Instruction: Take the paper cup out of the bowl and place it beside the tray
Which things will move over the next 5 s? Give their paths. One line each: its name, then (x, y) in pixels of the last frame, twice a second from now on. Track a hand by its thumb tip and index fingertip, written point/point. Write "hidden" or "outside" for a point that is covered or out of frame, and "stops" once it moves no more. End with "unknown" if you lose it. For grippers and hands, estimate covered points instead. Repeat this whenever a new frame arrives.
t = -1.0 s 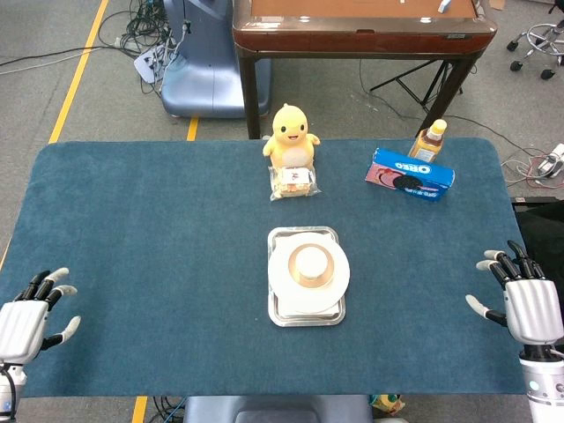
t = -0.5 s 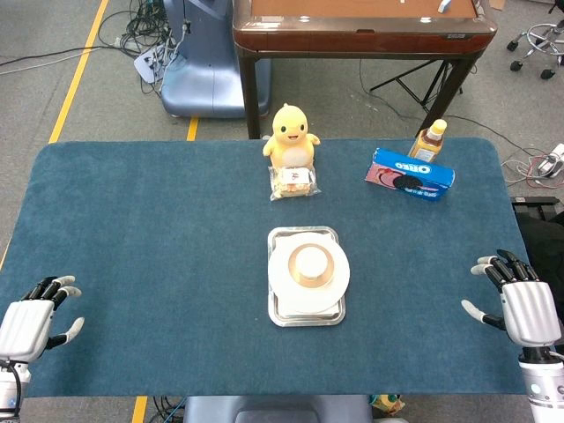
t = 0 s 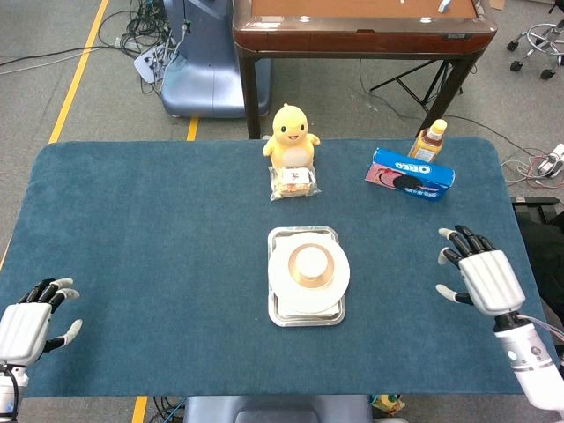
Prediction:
white paper cup: (311, 263) (311, 263) (311, 263) (311, 263) (311, 263) (312, 262) (318, 258) (329, 252) (364, 258) (380, 274) (380, 277)
right robot hand: (437, 286)/(440, 262) (385, 268)/(383, 244) (349, 273)/(338, 245) (334, 276)/(322, 253) (327, 277)/(315, 257) (322, 278)/(309, 260) (322, 275)/(311, 261) (331, 272)/(321, 256) (363, 276)/(360, 261) (377, 289)/(376, 273) (381, 296)/(379, 276)

